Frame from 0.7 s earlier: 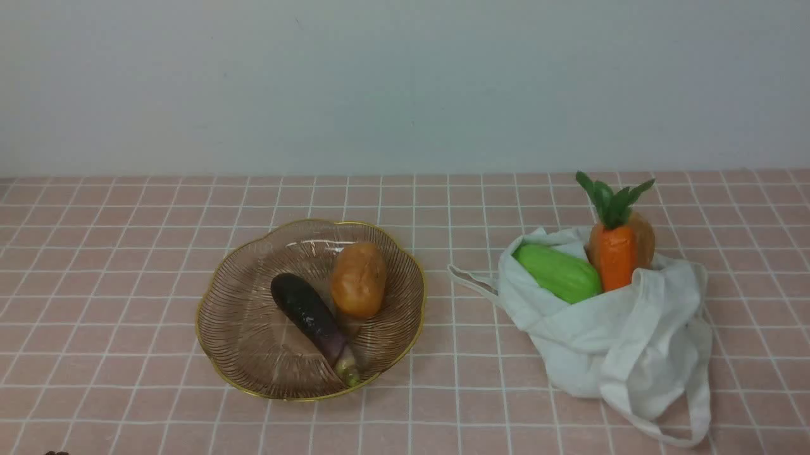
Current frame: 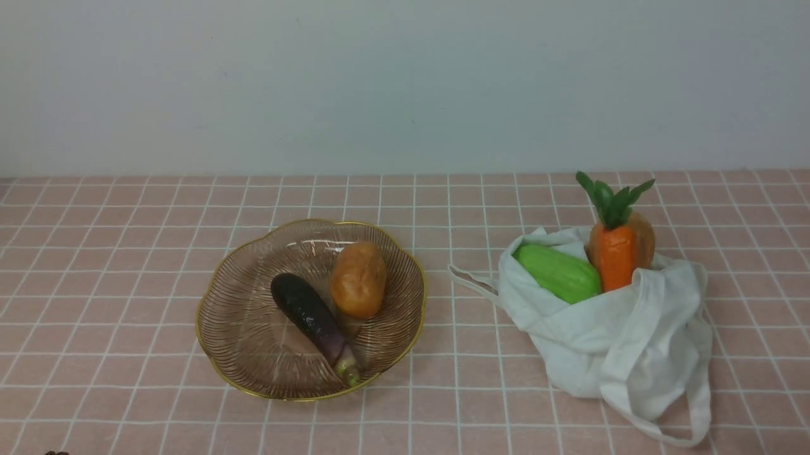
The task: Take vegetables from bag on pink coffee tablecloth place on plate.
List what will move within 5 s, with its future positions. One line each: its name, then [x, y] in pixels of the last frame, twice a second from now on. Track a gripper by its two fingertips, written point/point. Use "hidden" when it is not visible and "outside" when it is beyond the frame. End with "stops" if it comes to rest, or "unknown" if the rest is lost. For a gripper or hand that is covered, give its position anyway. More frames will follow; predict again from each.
orange carrot with green leaves: [616, 265] [616, 265] [616, 265] [616, 265] [616, 265] [602, 257] [530, 213] [458, 170] [386, 154] [318, 246] [277, 305]
robot's right gripper: outside outside outside outside [677, 212]/[678, 212] [600, 253]/[642, 243] [604, 234]/[628, 228] [603, 66]/[629, 65] [354, 162]/[377, 153] [263, 276]/[285, 260] [248, 295]/[277, 272]

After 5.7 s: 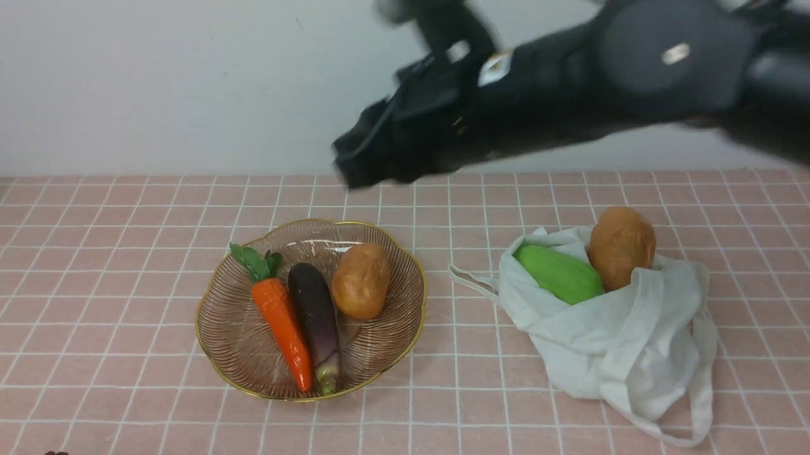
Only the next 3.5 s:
robot's right gripper: [374, 129]/[378, 127] outside outside outside outside outside stops

